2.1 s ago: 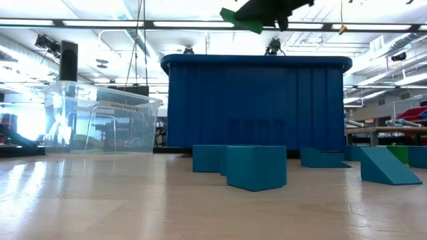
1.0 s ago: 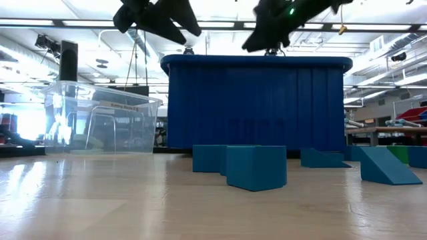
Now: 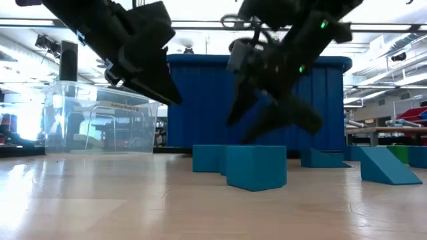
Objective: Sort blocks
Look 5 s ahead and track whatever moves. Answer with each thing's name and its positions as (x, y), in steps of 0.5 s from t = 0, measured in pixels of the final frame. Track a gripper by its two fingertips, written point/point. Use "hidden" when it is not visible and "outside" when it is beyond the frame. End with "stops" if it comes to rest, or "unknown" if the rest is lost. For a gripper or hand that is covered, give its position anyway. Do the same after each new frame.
green rectangular block: hidden hidden (215, 151) (213, 152) (211, 101) (228, 31) (230, 24) hidden hidden hidden hidden
robot's left gripper: (171, 102)/(181, 101) (178, 102)/(188, 97) (178, 104)/(189, 96) (178, 105)/(189, 97) (187, 79)/(198, 66) outside outside (202, 11)/outside (193, 59)/(201, 55) (192, 72)/(198, 68) (191, 76)/(197, 74)
robot's right gripper: (239, 141)/(226, 125) (234, 152)/(218, 142) (219, 155)/(209, 147) (221, 163)/(215, 158) (221, 122)/(216, 119) (229, 11)/(230, 15) (228, 25)/(232, 30) (226, 48)/(232, 52) (252, 58)/(256, 59) (253, 63)/(255, 63) (252, 61)/(255, 63)

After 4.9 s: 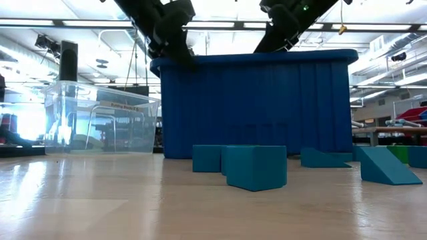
green block: (394, 155) (394, 155) (394, 155) (394, 155) (394, 155) (394, 155) (394, 155) (394, 155) (394, 155) (392, 135) (327, 51)
flat teal block: (336, 157) (336, 157) (336, 157) (337, 158) (340, 159) (343, 160) stops
robot's left gripper: (190, 77)/(195, 75) (197, 69)/(203, 69) stops
robot's right gripper: (253, 61)/(255, 64) (258, 15)/(261, 26) (331, 54)/(325, 67) (342, 135)/(349, 136) (340, 153)/(341, 153) (365, 157)/(365, 157) (391, 117)/(393, 116) (393, 140)/(416, 133) (390, 159)/(413, 155) (396, 157)/(405, 154) (346, 31)/(343, 43)

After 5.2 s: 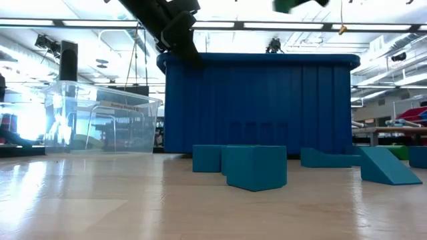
green notched block: hidden hidden hidden hidden hidden hidden hidden (240, 109) (244, 36) (242, 44) hidden
robot's left gripper: (199, 67)/(204, 67) (199, 67)/(204, 67) (199, 67)/(204, 67) (200, 67)/(204, 67) (200, 67)/(205, 67) (204, 63)/(209, 61) (204, 64)/(209, 62) (204, 64)/(209, 62) (208, 50)/(213, 47) (199, 40)/(203, 37) (202, 63)/(204, 59)
robot's right gripper: (279, 1)/(281, 10) (250, 42)/(258, 47) (256, 1)/(258, 21) (259, 101)/(272, 106) (249, 146)/(269, 151) (240, 156)/(260, 160) (249, 158)/(252, 159) (248, 118)/(251, 119) (254, 33)/(256, 34) (248, 49)/(251, 49) (256, 47)/(263, 49)

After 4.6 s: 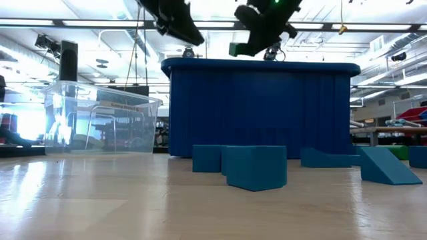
blue plastic bin: (260, 109) (260, 109) (260, 109) (260, 109) (246, 111) (235, 110) stops
robot's left gripper: (199, 44)/(203, 42) (202, 62)/(204, 58) (205, 54)/(204, 47) (201, 75)/(201, 73) (185, 82)/(186, 81) (173, 86)/(174, 85) (173, 85)/(173, 85) (173, 84)/(174, 84) stops
robot's right gripper: (248, 54)/(252, 55) (266, 45)/(272, 48) (326, 56)/(320, 60) (323, 84)/(319, 84) (302, 87)/(300, 87) (288, 83)/(285, 83) (336, 47)/(335, 52) (381, 71)/(385, 73) (396, 120)/(403, 115) (384, 137)/(391, 129) (388, 141)/(397, 132)

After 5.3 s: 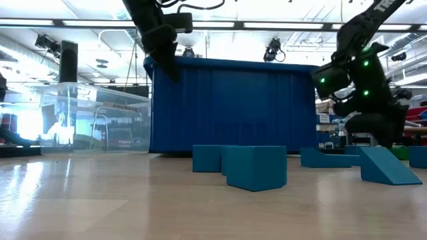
blue plastic bin: (233, 106) (231, 105) (230, 105) (230, 105) (231, 103) (234, 97) (233, 103) (232, 109) stops
green cylinder block: (391, 153) (386, 153) (384, 151) (376, 125) (347, 77) (290, 23) (266, 37) (243, 52) (240, 63) (242, 57) hidden
robot's left gripper: (178, 82)/(178, 82) (179, 81)/(180, 81) (179, 82)/(180, 81) (179, 81)/(181, 81) (180, 78)/(182, 78) (185, 49)/(187, 46) (190, 63)/(191, 58) (173, 83)/(168, 77) (189, 52)/(189, 47) (193, 38)/(198, 32) (189, 53)/(194, 47)
robot's right gripper: (390, 150)/(399, 140) (379, 160)/(389, 151) (376, 161)/(382, 159) (388, 142)/(393, 141) (340, 67)/(343, 75) (286, 21)/(286, 32) (249, 14)/(251, 22) (238, 57)/(241, 61) (237, 70)/(240, 73) (238, 62)/(241, 65) (238, 67)/(242, 70)

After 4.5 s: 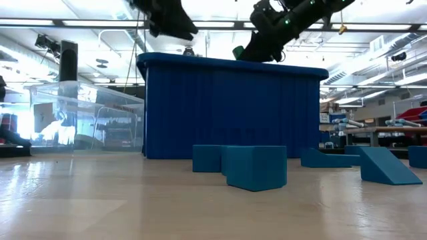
robot's left gripper: (193, 38)/(198, 32) (189, 53)/(194, 47) (191, 49)/(195, 39) (193, 76)/(193, 66) (193, 84)/(193, 81) (187, 79)/(187, 82) (188, 79)/(188, 83) (194, 65)/(196, 68) (185, 26)/(187, 24) (163, 56)/(173, 53) (161, 84)/(171, 81)
robot's right gripper: (238, 62)/(241, 65) (238, 67)/(242, 70) (245, 53)/(249, 56) (312, 68)/(306, 73) (304, 99)/(298, 98) (298, 96)/(296, 94) (298, 95)/(295, 93) (297, 83)/(293, 82) (280, 33)/(285, 36) (277, 63)/(288, 65) (274, 90)/(285, 93)

